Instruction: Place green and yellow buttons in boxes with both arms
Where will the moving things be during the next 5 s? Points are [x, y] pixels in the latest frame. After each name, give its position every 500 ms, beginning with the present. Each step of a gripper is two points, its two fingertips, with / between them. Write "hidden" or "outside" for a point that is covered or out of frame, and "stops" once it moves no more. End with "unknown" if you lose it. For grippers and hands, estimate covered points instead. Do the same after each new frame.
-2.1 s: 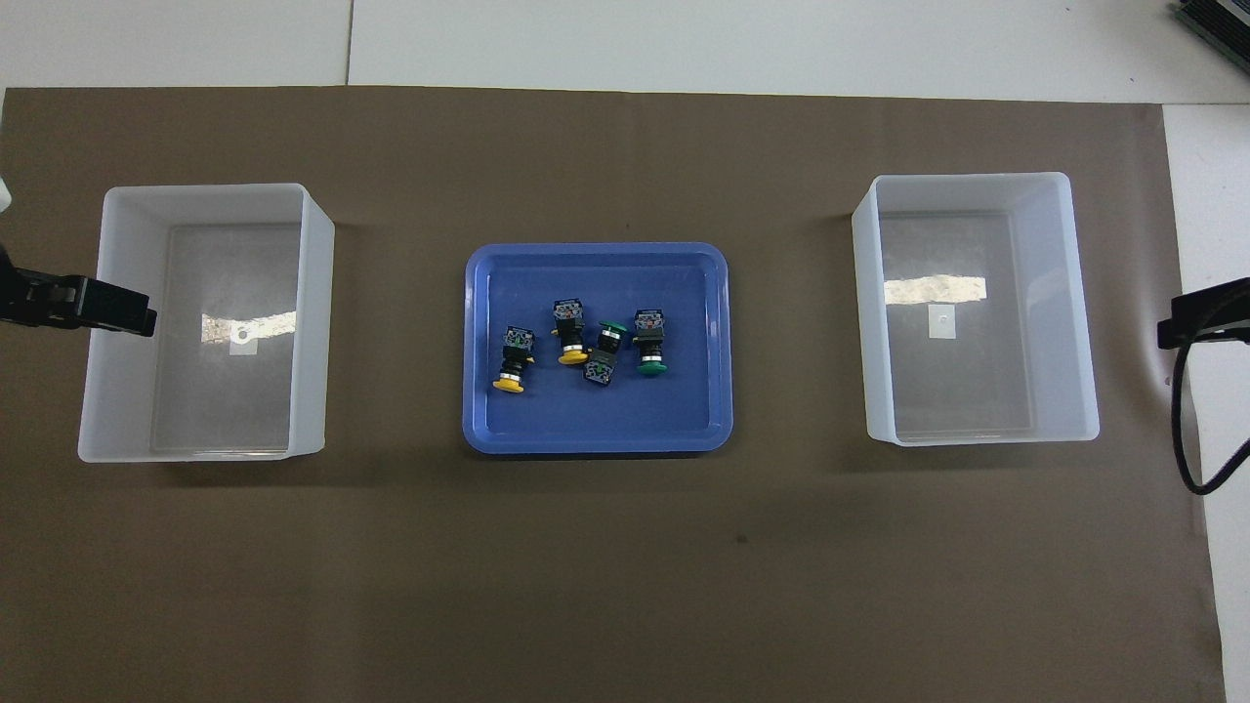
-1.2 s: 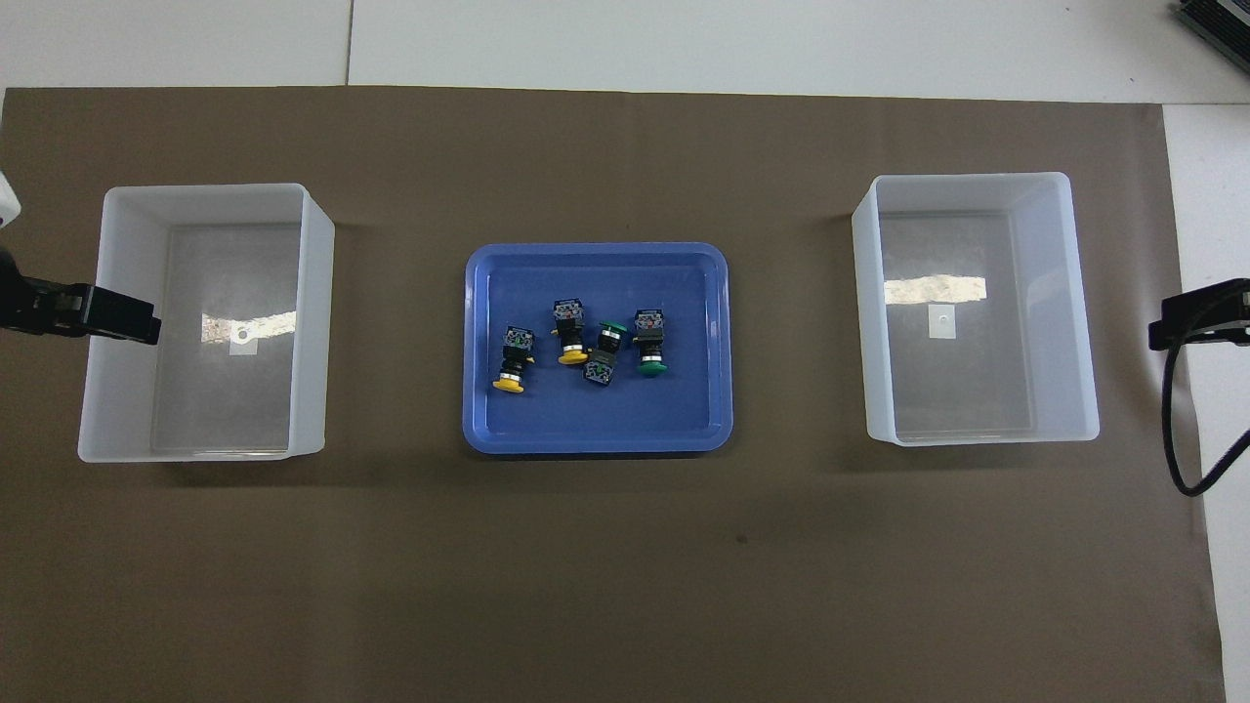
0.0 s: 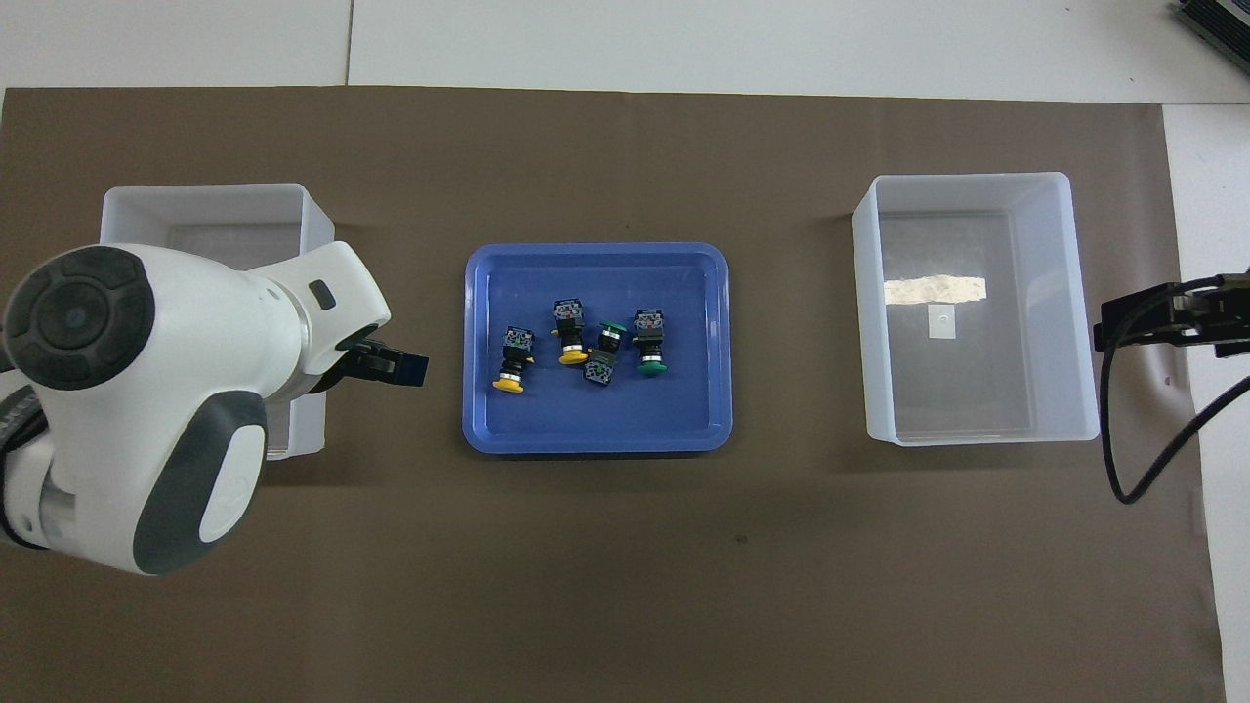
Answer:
yellow button: [514, 359] [514, 359] [514, 359] [516, 359] [519, 358] [523, 356] [439, 334] [283, 304] [165, 280] [163, 278] [195, 286]
green button: [650, 342] [650, 342] [650, 342] [650, 342] [650, 342] [650, 342] [650, 342] [650, 342] [654, 340] [703, 326] [870, 297]
robot's left gripper: [403, 361]/[318, 341] [488, 347]/[412, 331] [530, 349]/[459, 336] [547, 355]/[480, 344] [544, 358]/[491, 349] [533, 364]/[510, 359] [445, 339]/[418, 338] [299, 307]/[271, 310] [164, 276]/[135, 278] [178, 281]/[151, 280] [205, 292]/[177, 291]
robot's right gripper: [1220, 342]/[1106, 336] [1198, 355]/[1087, 349] [1056, 304]/[959, 304] [904, 290]/[824, 297] [813, 307]/[740, 313] [755, 304]/[686, 314] [715, 316]/[650, 327] [690, 323]/[635, 332] [673, 331]/[633, 337] [702, 317]/[669, 316] [908, 276]/[872, 274]

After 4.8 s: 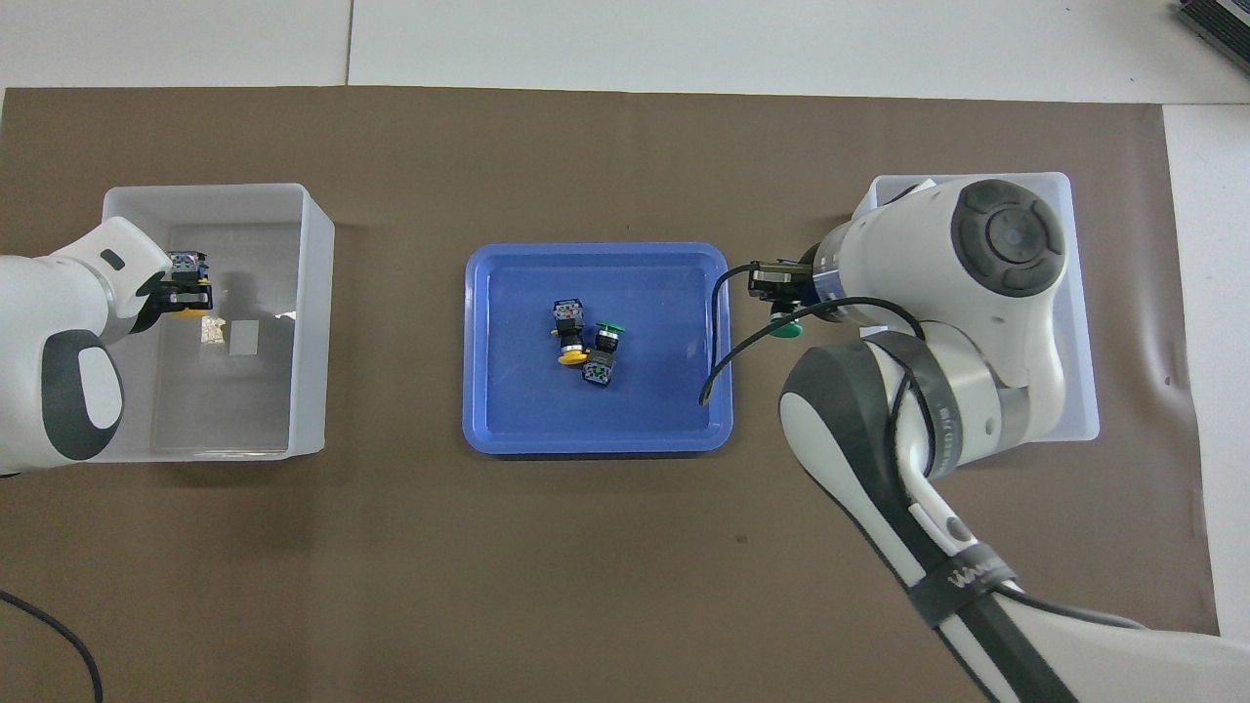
yellow button: [568, 332] [568, 332] [568, 332] [568, 332] [568, 332] [567, 334] [560, 340] [485, 319] [358, 285] [252, 267] [236, 279]
green button: [785, 303] [997, 288] [969, 306] [955, 318] [955, 318] [955, 318] [955, 318] hidden [955, 318] stops
robot's left gripper: [200, 289]/[174, 289] [219, 289]/[157, 288] [266, 288]/[185, 283] [450, 296]/[371, 298] [572, 303]/[502, 310] [594, 296]/[536, 304] [574, 307]/[545, 311] [497, 288]/[465, 294] [372, 254]/[338, 260] [251, 229]/[216, 231] [253, 249]/[221, 249]
robot's right gripper: [804, 294]/[769, 289] [1021, 276]/[987, 277] [984, 296]/[952, 298] [1002, 298]/[938, 302] [1041, 279]/[965, 283] [1027, 290]/[941, 290] [968, 308]/[882, 305] [832, 324]/[752, 313] [695, 335]/[627, 313] [634, 355]/[570, 334] [614, 350]/[586, 341]

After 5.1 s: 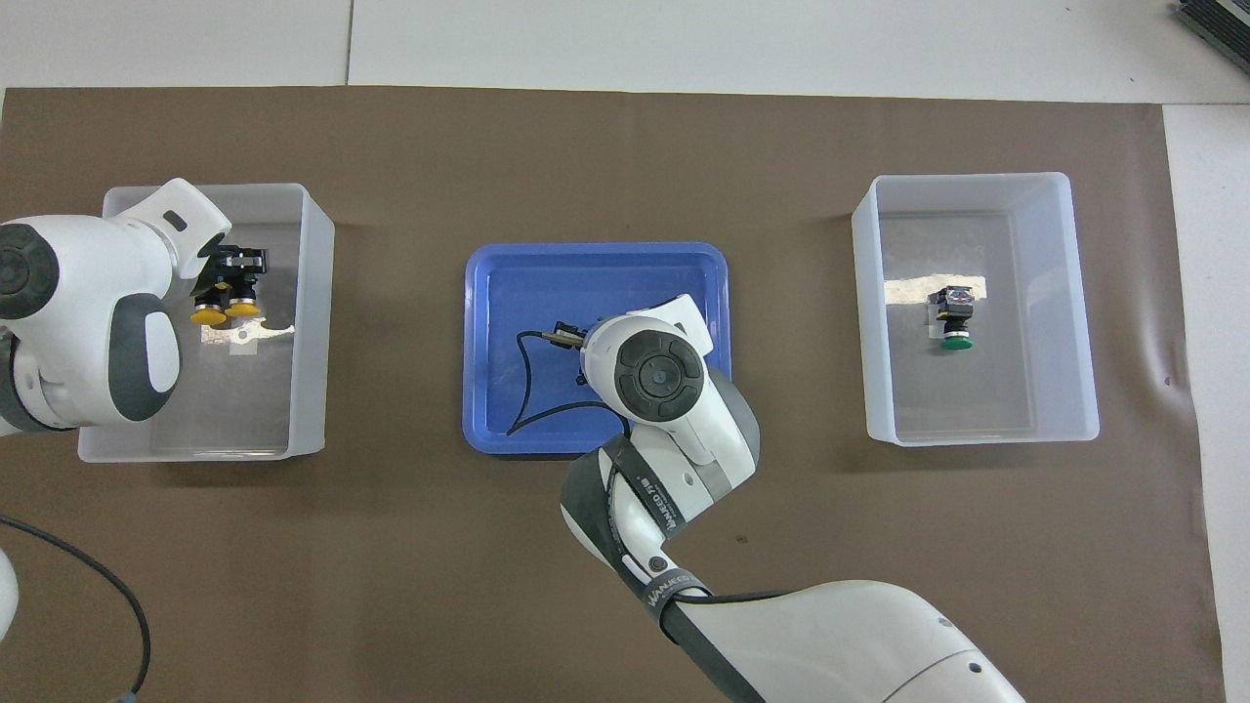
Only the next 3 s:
green button: hidden [809, 299] [958, 331] [940, 360] [924, 363] stops
robot's left gripper: [254, 255]/[222, 255] [260, 262]/[216, 261] [256, 249]/[182, 249] [232, 243]/[142, 236] [194, 281]/[88, 270] [170, 324]/[59, 313] [162, 333]/[50, 323]
robot's right gripper: [617, 347]/[588, 337] [801, 296]/[766, 285] [972, 326]/[937, 324] [958, 355]/[926, 352] [978, 353]/[913, 348] [1012, 317]/[936, 312] [1110, 309]/[1016, 305]

